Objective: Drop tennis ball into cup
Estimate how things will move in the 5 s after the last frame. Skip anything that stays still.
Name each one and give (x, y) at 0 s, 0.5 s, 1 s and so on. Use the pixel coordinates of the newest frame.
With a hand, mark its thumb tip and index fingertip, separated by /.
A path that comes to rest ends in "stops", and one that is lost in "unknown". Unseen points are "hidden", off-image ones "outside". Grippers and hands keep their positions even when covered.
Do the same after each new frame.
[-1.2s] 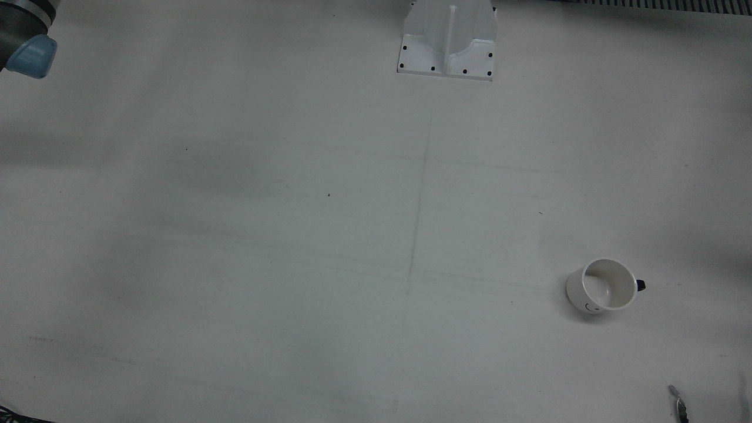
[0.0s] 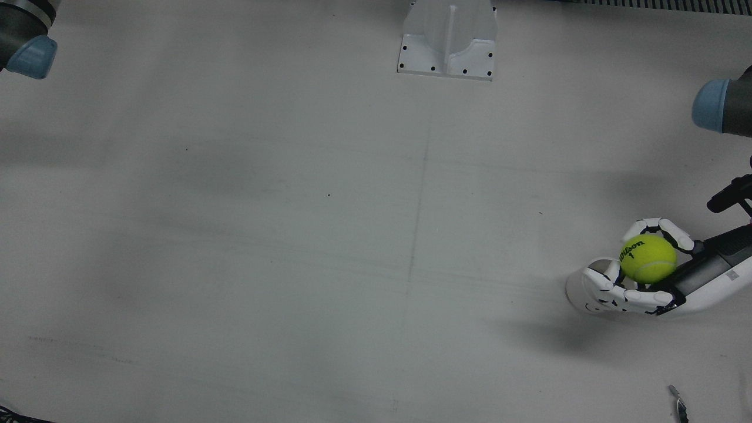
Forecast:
yellow tennis ball: (647, 258) (640, 261) (635, 261) (632, 260) (635, 259) (637, 259) (630, 264) (615, 274) (600, 285) (596, 290) (599, 291)
five-fingered robot hand: (624, 239)/(585, 271) (617, 243)/(578, 276) (614, 242)/(572, 287) (613, 238)/(567, 303) (617, 236)/(576, 320) (620, 233)/(586, 337) (626, 236)/(592, 346) (633, 245)/(597, 350) (641, 254)/(602, 354) outside outside

